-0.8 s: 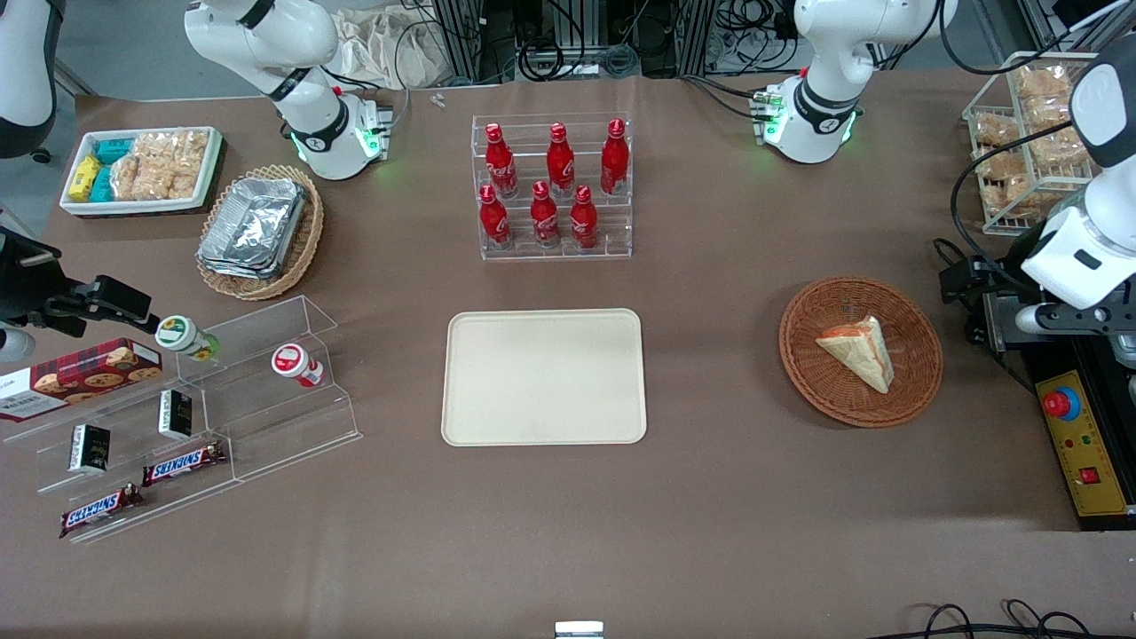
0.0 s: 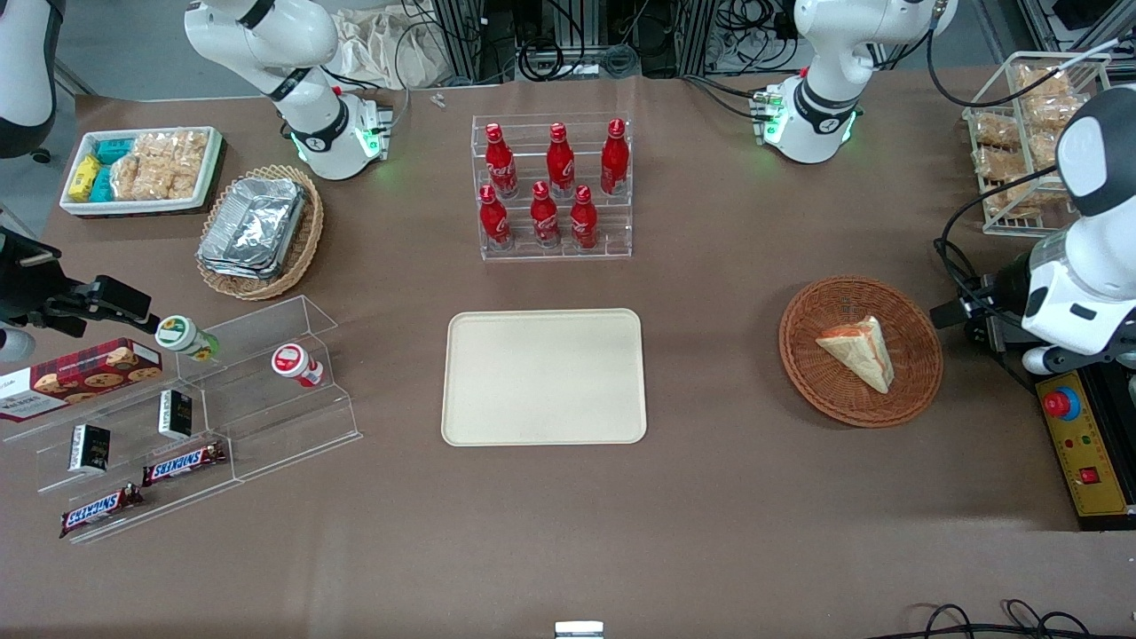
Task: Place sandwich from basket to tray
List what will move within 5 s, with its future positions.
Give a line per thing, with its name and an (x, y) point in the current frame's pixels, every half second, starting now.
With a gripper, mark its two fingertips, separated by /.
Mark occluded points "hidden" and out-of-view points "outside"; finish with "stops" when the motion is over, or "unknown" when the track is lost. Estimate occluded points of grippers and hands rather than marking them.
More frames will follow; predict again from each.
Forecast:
triangular sandwich: (859, 350) (859, 350) (859, 350) (859, 350) (859, 350) (860, 359) (872, 361) (801, 363) hidden hidden hidden
gripper: (936, 324)/(995, 304) (911, 360)/(943, 320) (882, 354)/(906, 312) (871, 353)/(894, 313) (853, 364)/(873, 324) (853, 368)/(860, 348) (880, 358)/(885, 347) (816, 361)/(824, 351) (673, 357)/(684, 352) (624, 372)/(635, 368) (612, 375)/(622, 372)

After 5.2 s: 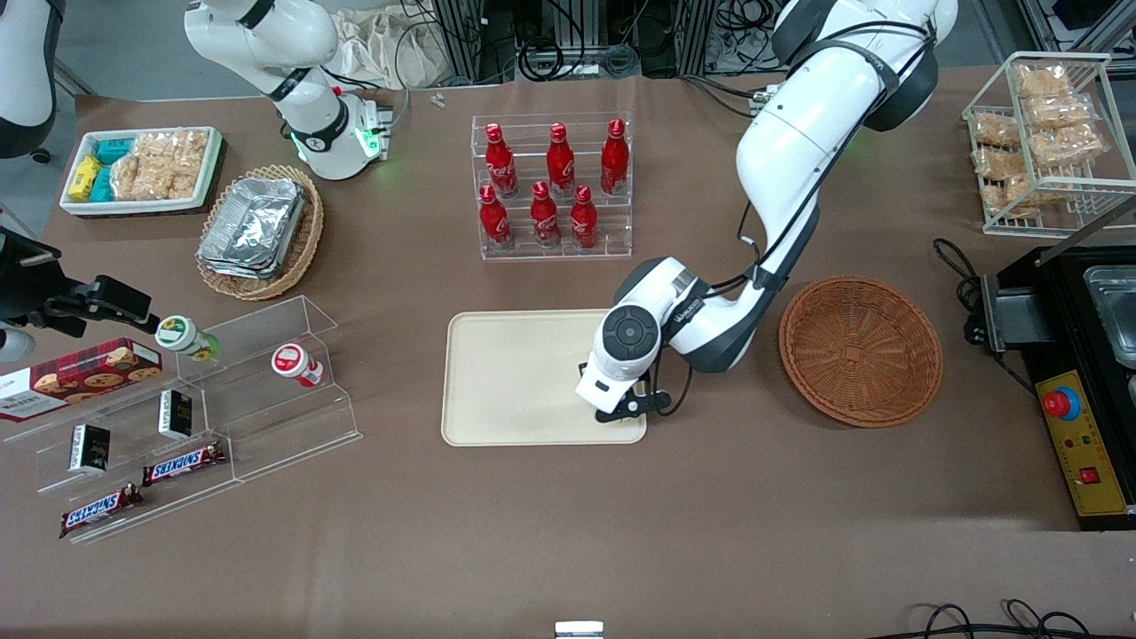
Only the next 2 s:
gripper: (607, 376)/(627, 371) (597, 387)/(643, 374) (659, 401)/(710, 380) (768, 397)/(821, 366) (858, 372)/(919, 349)

